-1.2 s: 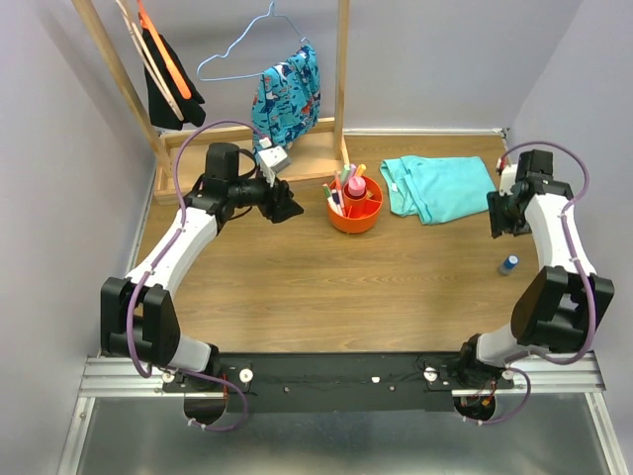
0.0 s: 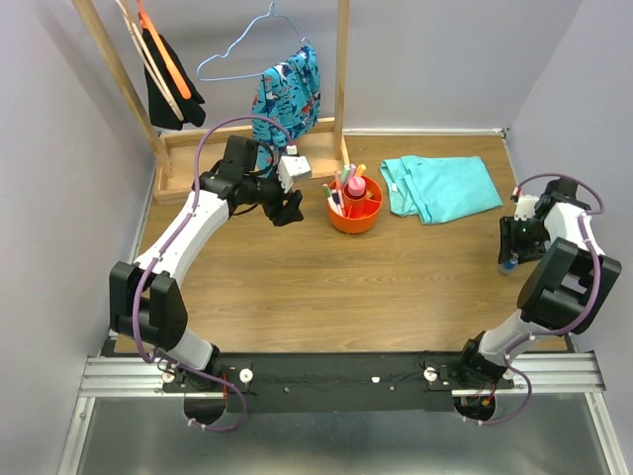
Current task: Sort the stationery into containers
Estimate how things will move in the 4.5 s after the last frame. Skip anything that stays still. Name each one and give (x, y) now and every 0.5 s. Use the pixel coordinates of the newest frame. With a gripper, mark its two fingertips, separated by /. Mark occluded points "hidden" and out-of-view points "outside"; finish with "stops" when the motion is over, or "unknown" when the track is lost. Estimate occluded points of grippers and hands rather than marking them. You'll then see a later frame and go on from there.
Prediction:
small blue-capped glue stick: (508, 264) (503, 252) (493, 216) (406, 192) (376, 198) (370, 208) (368, 211) stops
robot's left gripper: (296, 199)/(304, 217) (299, 203)/(306, 221) (299, 203)/(307, 220) (263, 210)/(274, 226) (247, 221)/(261, 235) (248, 219)/(261, 233) (251, 216)/(264, 229) (250, 206)/(270, 223) (227, 190)/(255, 197) (229, 190)/(257, 197)
robot's right gripper: (499, 261)/(516, 262) (503, 259)/(512, 260) (492, 214)/(501, 213) (405, 188)/(412, 184) (370, 197)/(376, 192) (368, 205)/(376, 198) (381, 203)/(393, 195) (454, 193)/(475, 194) (461, 175)/(494, 181) (460, 166)/(493, 172)

